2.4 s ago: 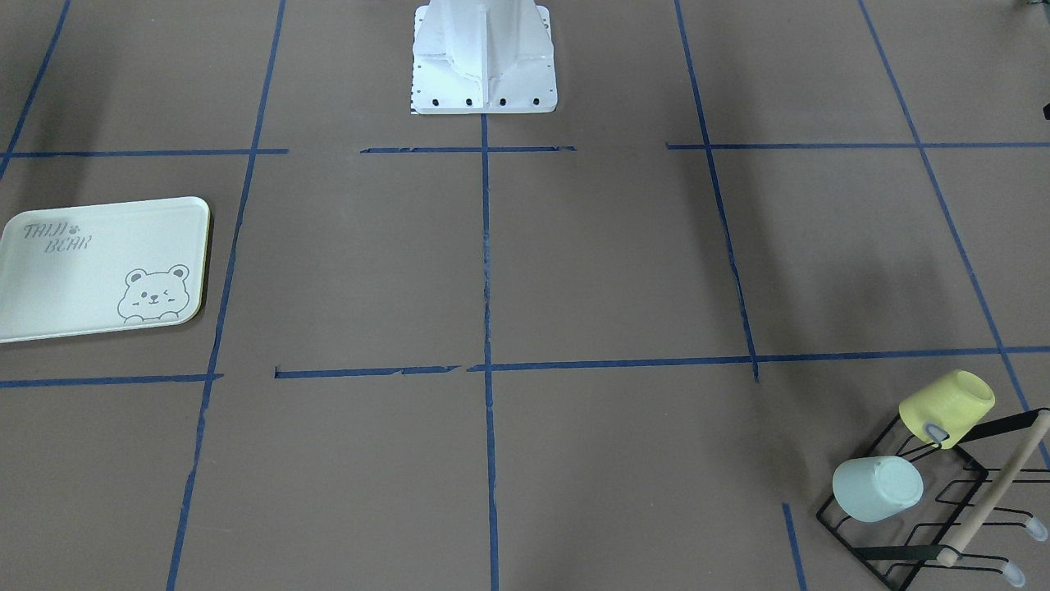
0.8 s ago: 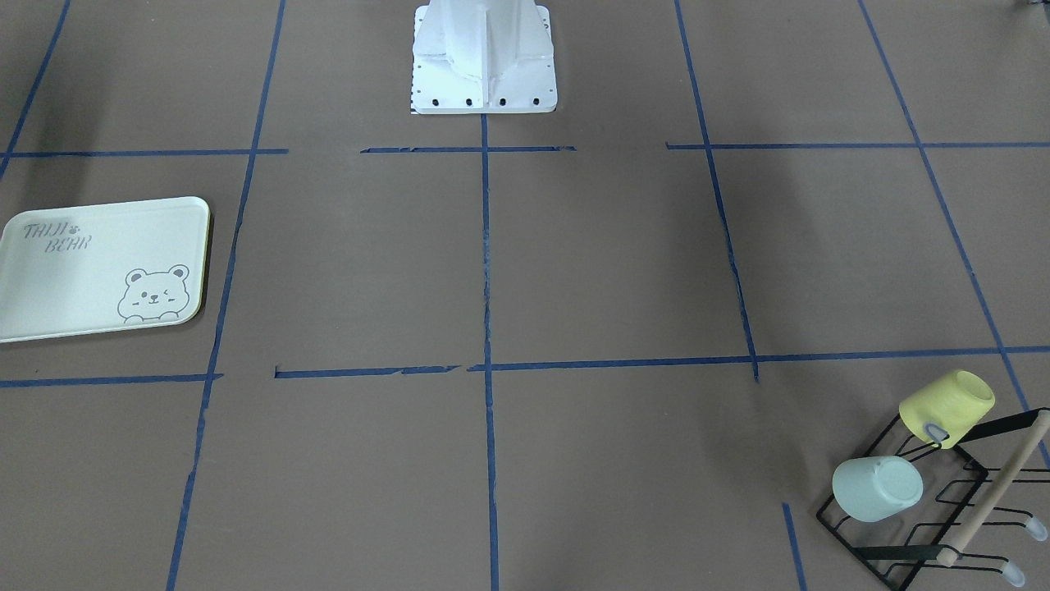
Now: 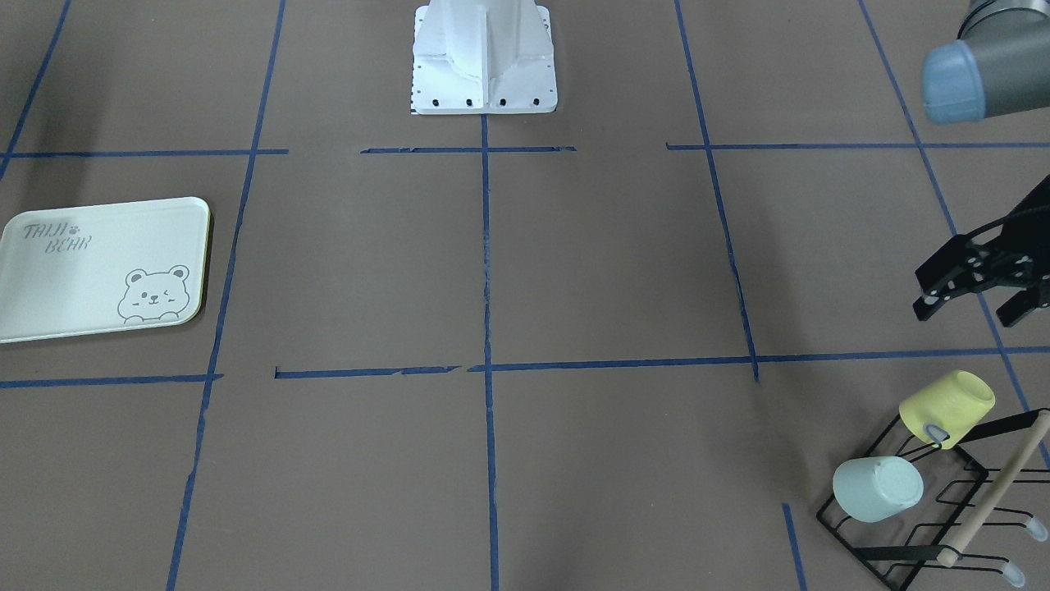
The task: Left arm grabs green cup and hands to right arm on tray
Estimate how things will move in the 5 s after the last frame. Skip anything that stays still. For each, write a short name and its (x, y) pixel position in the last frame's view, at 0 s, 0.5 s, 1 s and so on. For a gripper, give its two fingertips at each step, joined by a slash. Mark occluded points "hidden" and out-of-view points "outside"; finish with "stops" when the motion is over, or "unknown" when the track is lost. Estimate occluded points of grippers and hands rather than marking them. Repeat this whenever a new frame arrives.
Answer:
pale green cup: (878, 488) (878, 488) (878, 488) (878, 489) (878, 490) (897, 486) (890, 459) (833, 411) (776, 362) (706, 300) (618, 216)
robot's left gripper: (998, 321)/(921, 314) (972, 438)/(894, 438) (949, 486)/(872, 489) (922, 484)/(849, 486) (912, 482)/(850, 485) (929, 485)/(876, 487) (978, 414)/(925, 415) (902, 366)/(859, 369) (792, 337)/(760, 338) (707, 284)/(686, 280) (620, 216)/(606, 205)
robot's right gripper: outside outside outside outside outside outside outside outside outside (158, 205)/(117, 232) (295, 124)/(274, 169)

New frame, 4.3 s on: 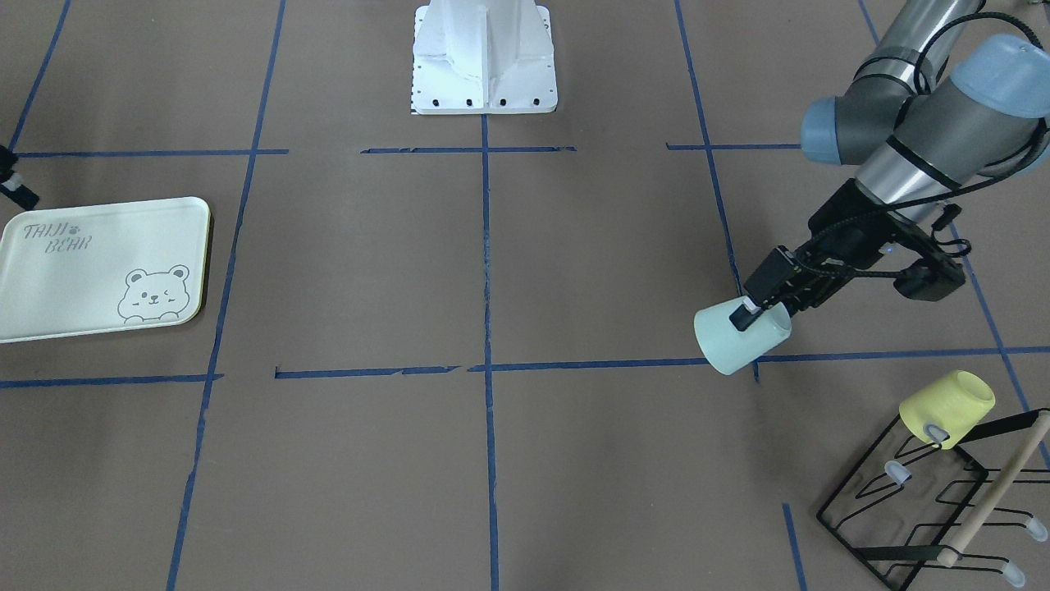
pale green cup: (742, 333) (654, 250) (570, 168) (547, 126) (524, 84) (513, 65) stops
robot's left gripper: (737, 309)/(712, 307) (653, 245)/(637, 236) (583, 173)/(572, 156) (541, 114)/(533, 88) (528, 87)/(522, 59) (523, 83)/(517, 54) (522, 83)/(516, 54) (522, 82)/(516, 54) (522, 81)/(516, 53) (522, 81)/(516, 52) (529, 93)/(521, 56)
robot's right gripper: (86, 214)/(37, 238) (248, 163)/(219, 199) (362, 75)/(347, 130) (441, 6)/(436, 70) outside/(450, 64) (473, 10)/(469, 75) (486, 4)/(482, 69) (496, 18)/(492, 67) (501, 39)/(498, 59) (500, 49)/(499, 56) (501, 48)/(501, 51)

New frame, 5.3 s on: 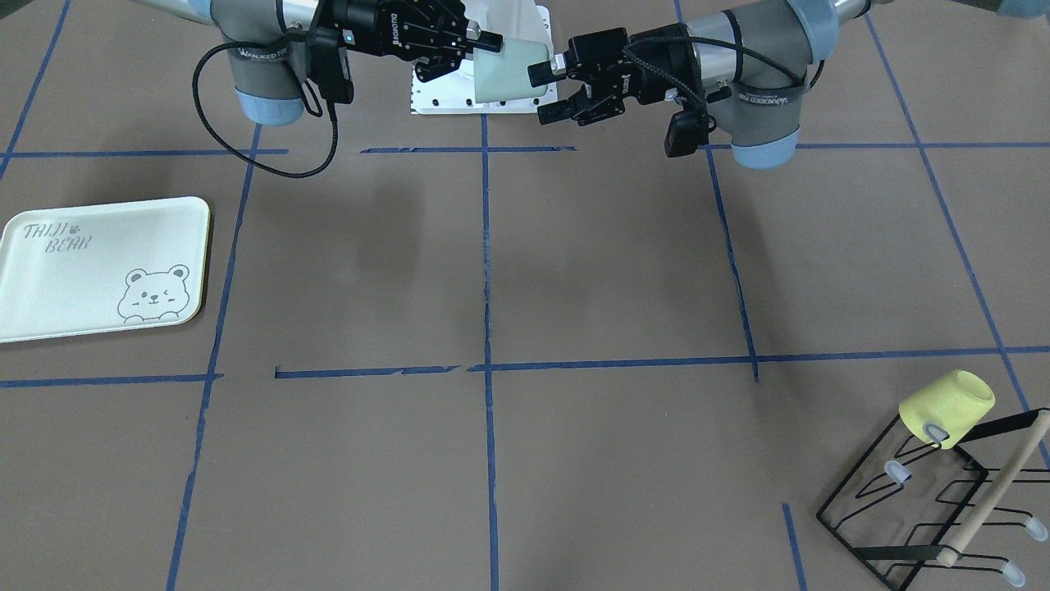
pale green cup: (512, 67) (499, 110) (481, 156) (365, 240) (185, 252) (50, 254) (15, 251) (4, 248) (26, 249) (46, 252) (61, 254)
robot's left gripper: (536, 115)/(529, 79) (565, 206)/(548, 187) (653, 284)/(612, 284) (783, 292)/(723, 292) (975, 271)/(903, 256) outside outside outside outside stops
robot's right gripper: (500, 49)/(500, 52) (495, 95)/(494, 97) (450, 199)/(448, 200) (340, 238)/(338, 239) (207, 249)/(204, 250) (44, 244)/(40, 244) (2, 235)/outside (3, 242)/outside (42, 247)/(40, 248) (55, 249)/(50, 249) (78, 245)/(29, 250)

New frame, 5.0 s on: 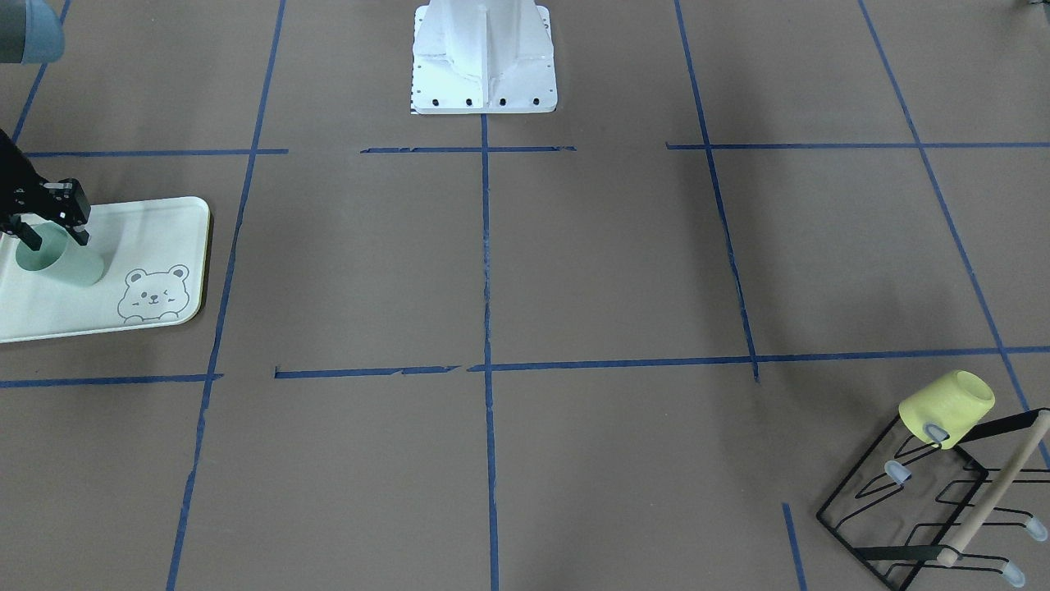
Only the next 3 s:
robot's right gripper: (78, 245)/(29, 251) (62, 232)/outside outside outside stops

